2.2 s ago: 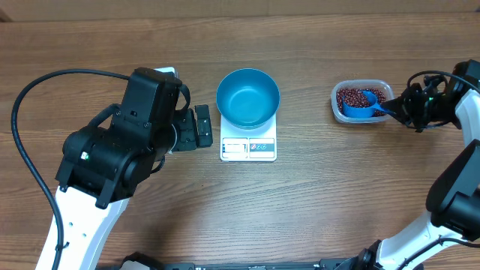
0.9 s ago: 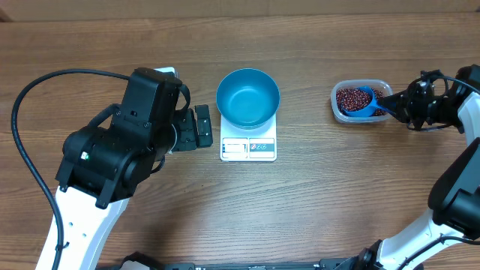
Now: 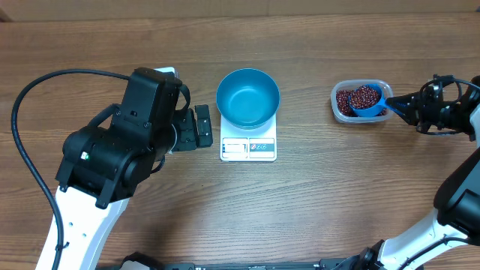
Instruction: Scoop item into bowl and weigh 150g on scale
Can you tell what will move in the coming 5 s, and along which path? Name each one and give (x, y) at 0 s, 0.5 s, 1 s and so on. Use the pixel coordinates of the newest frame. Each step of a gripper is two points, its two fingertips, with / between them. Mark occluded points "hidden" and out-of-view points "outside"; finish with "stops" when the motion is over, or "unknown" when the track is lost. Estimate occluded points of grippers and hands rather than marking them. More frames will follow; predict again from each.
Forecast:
blue measuring scoop: (371, 102) (369, 101) (368, 100) (368, 99) (368, 94) (367, 93) (367, 93) (370, 92) (374, 91) (377, 89) (377, 86)
robot's left gripper: (160, 125)/(206, 120) (160, 125)/(206, 120) (172, 123)/(194, 122) (178, 123)/(187, 123) (199, 122)/(199, 122) (234, 126)/(234, 126) (243, 129)/(243, 129) (243, 128)/(243, 128) (244, 128)/(244, 128) (247, 128)/(248, 128) (249, 130)/(249, 130)
robot's right gripper: (386, 103)/(386, 103) (386, 101)/(386, 101) (385, 100)/(385, 100) (385, 100)/(385, 100) (386, 95)/(386, 96) (386, 94)/(386, 94) (385, 95)/(385, 95) (392, 98)/(392, 98) (392, 98)/(392, 98) (396, 90)/(396, 90) (397, 89)/(397, 89)

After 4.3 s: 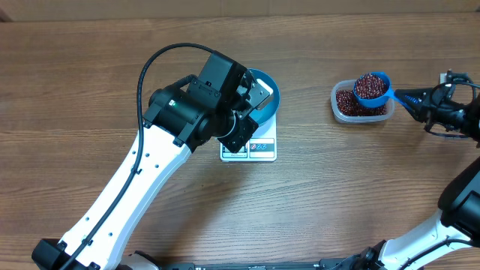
robot's left gripper: (247, 128)/(247, 128) (247, 128)/(248, 129) (259, 135)/(260, 135) (262, 143)/(262, 143) (257, 150)/(257, 150) (257, 153)/(257, 153) (255, 148)/(255, 148) (253, 145)/(253, 145) stops

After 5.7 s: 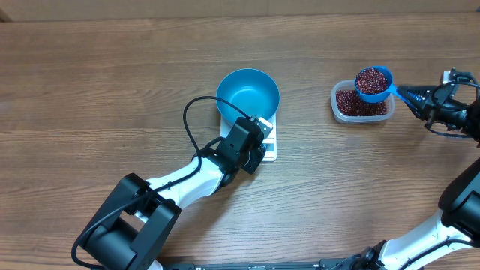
robot's left gripper: (254, 146)/(254, 146) (254, 146)/(254, 146) (254, 146)/(254, 146) (254, 146)/(254, 146) (253, 146)/(253, 147) (239, 143)/(251, 152) (224, 148)/(254, 169) (213, 150)/(245, 173) (194, 161)/(230, 183) (202, 166)/(234, 187) (211, 160)/(240, 182)

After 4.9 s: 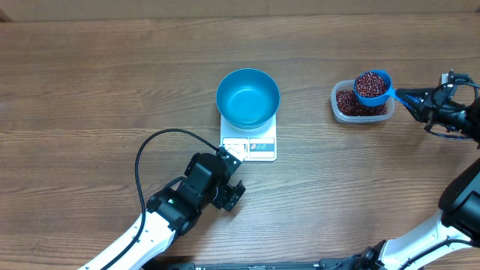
blue measuring scoop: (377, 89) (377, 89) (377, 89) (376, 89) (377, 86) (377, 81) (371, 76) (369, 74) (358, 64) (305, 61) (273, 80)
robot's right gripper: (396, 93)/(396, 93) (396, 93)/(396, 93) (396, 93)/(396, 93) (396, 93)/(396, 93) (396, 90)/(396, 90) (397, 87)/(397, 87) (392, 82)/(392, 82) (392, 82)/(392, 82) (376, 66)/(376, 66) (324, 61)/(324, 61) (291, 75)/(291, 75)

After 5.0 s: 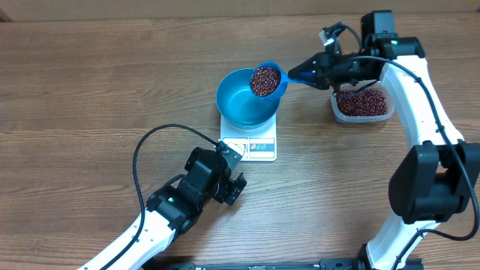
blue measuring scoop: (273, 80) (263, 87) (254, 94) (254, 95) (256, 94) (254, 92) (257, 96) stops
robot's right gripper: (291, 75)/(291, 75) (279, 85)/(279, 85) (266, 88)/(266, 88) (266, 88)/(266, 88) (267, 88)/(268, 88) (262, 88)/(262, 88) (264, 90)/(264, 90) (261, 91)/(261, 91) (258, 94)/(258, 94) (262, 93)/(262, 93) (258, 90)/(258, 90)

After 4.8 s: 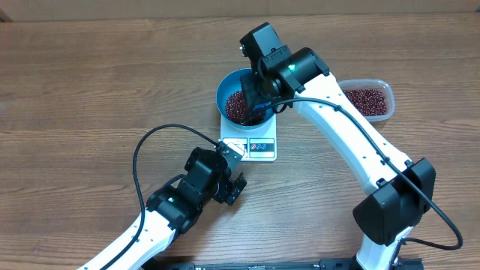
blue measuring scoop: (257, 98) hidden hidden hidden hidden hidden hidden (391, 76) (378, 89) (373, 90) (372, 95)
robot's right gripper: (257, 89)/(257, 89) (256, 92)/(256, 92) (259, 90)/(259, 90) (259, 90)/(259, 90) (250, 75)/(250, 75) (307, 39)/(307, 39) (395, 45)/(395, 45) (392, 68)/(392, 68) (378, 83)/(378, 83) (374, 80)/(374, 80) (367, 87)/(367, 87)

